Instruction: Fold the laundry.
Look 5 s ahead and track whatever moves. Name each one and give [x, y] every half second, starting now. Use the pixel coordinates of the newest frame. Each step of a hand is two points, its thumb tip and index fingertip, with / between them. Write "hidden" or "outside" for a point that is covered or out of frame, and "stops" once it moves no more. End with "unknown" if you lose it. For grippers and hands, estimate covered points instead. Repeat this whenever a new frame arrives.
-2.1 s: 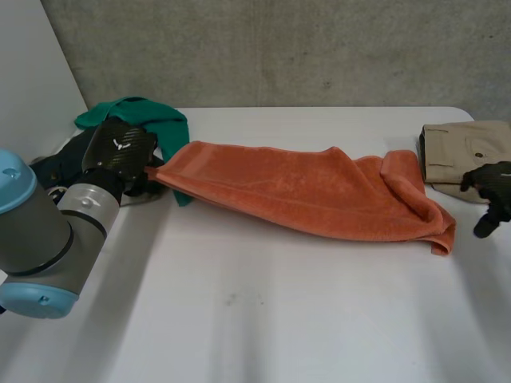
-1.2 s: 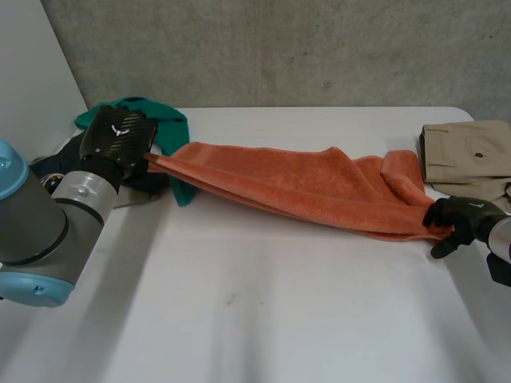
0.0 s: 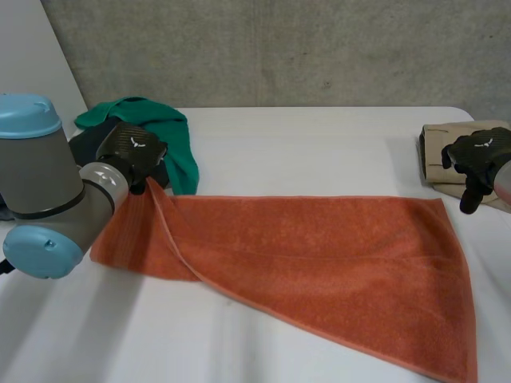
orange towel: [311, 262] [307, 258] [303, 254] [297, 246] [285, 237] [285, 236] [294, 241] [290, 236] [283, 230] [307, 34] [310, 194]
left robot hand: [144, 185]/[153, 175] [138, 172]/[147, 163] [139, 174]/[148, 165] [138, 177]/[147, 169] [136, 181]/[144, 170] [140, 189]/[148, 177] [149, 202]/[158, 188] [150, 195]/[159, 183] [148, 184]/[157, 173] [117, 45]/[124, 34] [155, 191]/[161, 180]
right robot hand: [466, 209]/[446, 165] [402, 336]/[369, 283] [388, 362]/[356, 303] [407, 333]/[379, 291] [439, 273]/[416, 245] [444, 272]/[420, 238] [426, 322]/[397, 271] [448, 273]/[424, 237] [481, 199]/[465, 185] [509, 45]/[505, 28] [444, 239]/[431, 213]

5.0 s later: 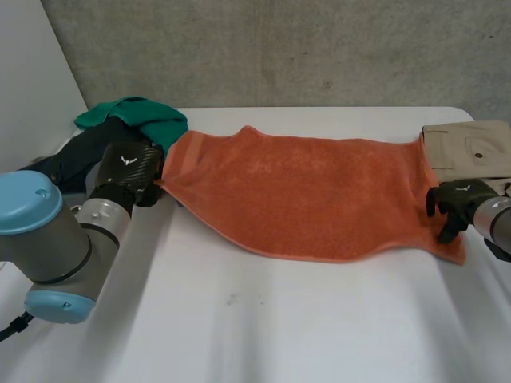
orange towel: [310, 194] [316, 192] [320, 182] [308, 171] [296, 167] [299, 196] [308, 243] [313, 222] [313, 226] [387, 235] [353, 237]
left robot hand: [155, 191]/[161, 180] [150, 175]/[156, 163] [152, 132]/[157, 120] [160, 96]/[163, 82] [153, 102]/[155, 89] [128, 178]/[135, 164] [110, 272]/[126, 256] [162, 176]/[173, 163] [156, 207]/[175, 140] [160, 203]/[177, 131] [185, 199]/[207, 124]
right robot hand: [444, 239]/[431, 213] [450, 255]/[431, 208] [372, 251]/[355, 185] [320, 222]/[319, 167] [408, 216]/[410, 190] [478, 240]/[473, 221] [503, 254]/[492, 230] [461, 188]/[446, 160] [485, 255]/[457, 199] outside outside

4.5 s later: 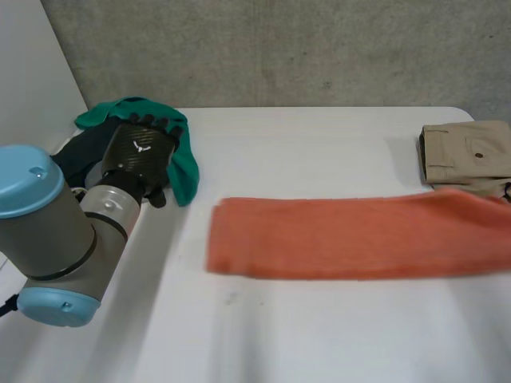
orange towel: [387, 235] [353, 237] [319, 238] [308, 242] [299, 242] [298, 242] [296, 241] [291, 229] [323, 150] [473, 122] [479, 141]
left robot hand: [160, 203]/[177, 131] [185, 199]/[207, 124] [210, 196]/[236, 118] [215, 204]/[244, 125] [249, 190]/[267, 109] [256, 249]/[275, 181] [272, 223]/[315, 144] [279, 208]/[333, 124] [279, 181]/[332, 90] [283, 184]/[334, 91] [287, 200]/[340, 109]
right robot hand: outside outside [379, 251]/[348, 185] [357, 223]/[331, 188] [331, 218]/[322, 140] [348, 249]/[329, 185] [328, 284]/[300, 218] [314, 254]/[294, 218] [343, 147]/[332, 114] [501, 130]/[495, 100] [503, 173]/[509, 120]

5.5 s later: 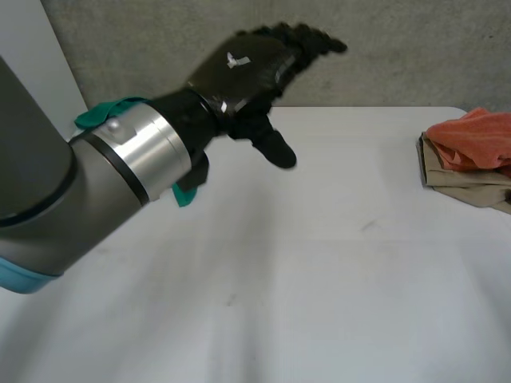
dark navy shorts: hidden [89, 169] [93, 167] [109, 162] [115, 180] [115, 180] [176, 150] [308, 164] [368, 248] [365, 243] [362, 224]
left robot hand: [290, 163]/[344, 48] [96, 124]/[120, 83] [98, 162]/[112, 136] [157, 120]/[172, 89] [286, 170]/[306, 102] [119, 176]/[131, 154] [163, 116]/[175, 98] [271, 97]/[284, 73] [300, 214]/[318, 168] [250, 224]/[270, 164] [257, 204]/[274, 166]
right robot hand: outside [426, 177]/[403, 97] [403, 251]/[374, 181] [403, 253]/[374, 183] [409, 249]/[382, 179] [406, 252]/[379, 182] [410, 254]/[384, 184] [433, 241]/[409, 176] [455, 224]/[425, 157] [434, 216]/[398, 145] [406, 193]/[380, 146]

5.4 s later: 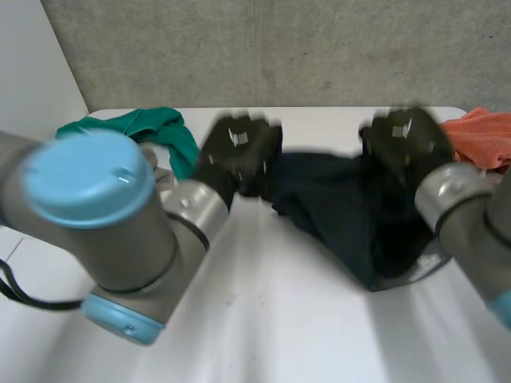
dark navy shorts: [359, 209] [249, 196] [259, 229] [262, 228] [263, 206] [270, 139] [277, 137] [274, 210] [276, 200] [282, 193] [294, 143]
left robot hand: [263, 188]/[276, 168] [259, 204]/[273, 184] [184, 248]/[198, 215] [189, 222]/[202, 196] [176, 171]/[189, 146] [164, 92]/[177, 63] [191, 141]/[204, 115] [201, 281]/[216, 252] [185, 263]/[199, 236] [164, 239]/[173, 219] [112, 122]/[127, 97]
right robot hand: [383, 174]/[365, 148] [349, 152]/[333, 128] [365, 242]/[343, 211] [371, 239]/[349, 210] [398, 188]/[375, 159] [421, 88]/[401, 57] [393, 126]/[375, 95] [378, 245]/[357, 215] [391, 224]/[370, 195] [395, 176]/[378, 152] [458, 93]/[434, 61]

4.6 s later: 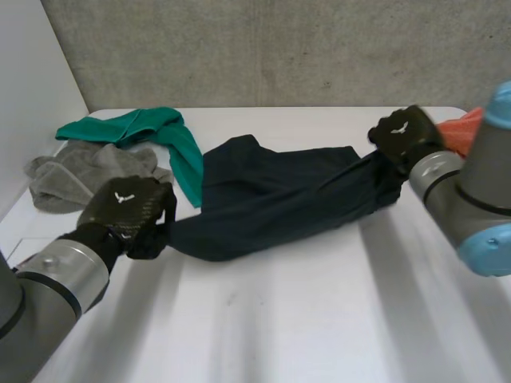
dark navy shorts: [283, 196] [297, 129] [339, 227] [312, 70] [284, 198] [287, 202] [287, 203] [291, 205] [307, 230] [305, 221] [307, 188]
left robot hand: [163, 242]/[171, 223] [100, 92]/[117, 65] [177, 129]/[185, 112] outside [188, 272]/[200, 240] [197, 245]/[212, 210] [212, 249]/[226, 221] [181, 217]/[197, 193] [196, 279]/[218, 238] [213, 304]/[233, 270] [176, 201]/[192, 174]
right robot hand: [391, 170]/[375, 148] [475, 73]/[449, 40] [415, 132]/[398, 110] outside [383, 235]/[363, 209] [390, 251]/[367, 223] [388, 254]/[365, 225] [416, 231]/[390, 203] [430, 262]/[393, 228] [429, 244]/[397, 212] [444, 185]/[418, 158]

